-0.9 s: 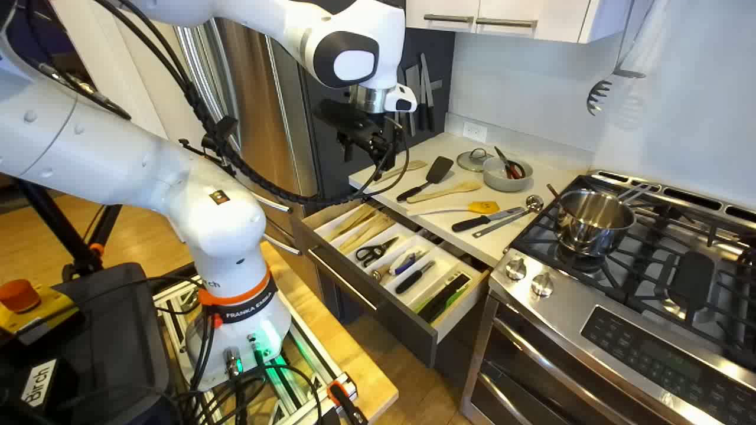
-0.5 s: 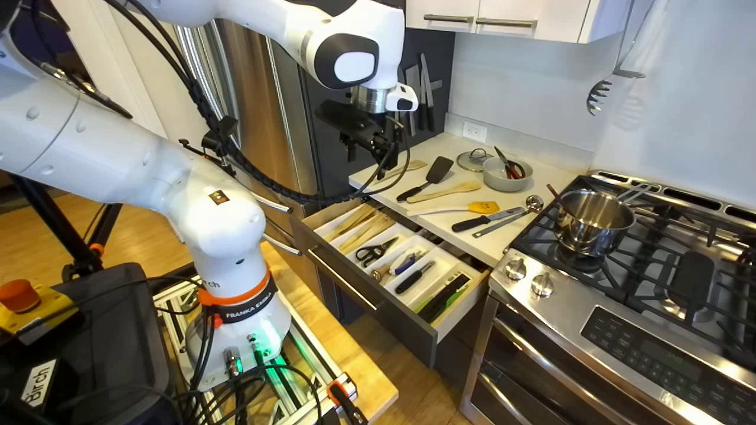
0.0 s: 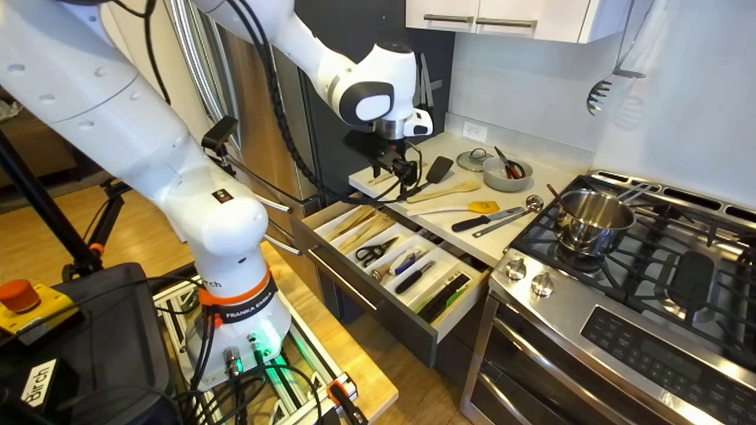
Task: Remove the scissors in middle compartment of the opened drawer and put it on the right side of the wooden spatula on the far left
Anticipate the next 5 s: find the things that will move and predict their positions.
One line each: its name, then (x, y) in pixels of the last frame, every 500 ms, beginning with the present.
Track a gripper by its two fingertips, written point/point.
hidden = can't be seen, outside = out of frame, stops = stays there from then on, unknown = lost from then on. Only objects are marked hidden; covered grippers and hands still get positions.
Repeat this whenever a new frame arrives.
black scissors: (374, 251) (374, 251) (374, 251) (374, 251) (374, 251) (374, 251) (374, 251) (374, 251) (374, 251) (371, 245) (366, 235)
gripper: (403, 192)/(378, 178) (392, 209)/(370, 195) (387, 213)/(365, 198) (375, 248)/(357, 230) (375, 250)/(357, 232) (373, 254)/(359, 242) (372, 258)/(365, 252) (375, 259)/(367, 254) (376, 260)/(367, 254) (375, 259)/(368, 255) (374, 252)/(368, 249)

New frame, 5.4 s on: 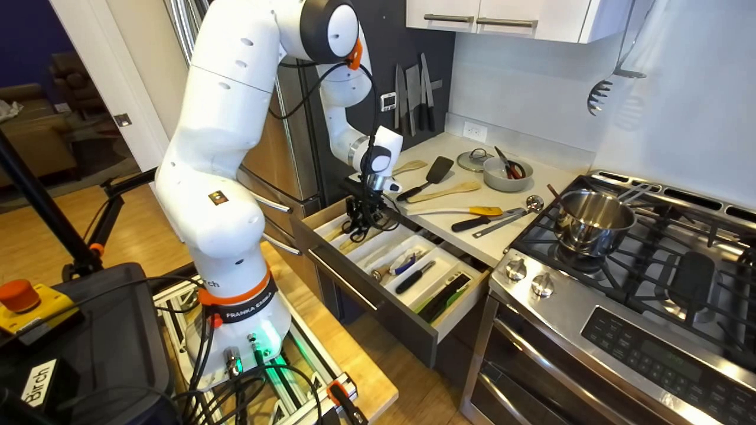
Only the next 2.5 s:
black scissors: (361, 227) (376, 205) (391, 183) (405, 163) (406, 171) (406, 178)
gripper: (360, 234)/(353, 230) (332, 215)/(325, 210) (377, 190)/(369, 184) (405, 169)/(398, 164) (404, 178)/(399, 173) (405, 186)/(399, 179)

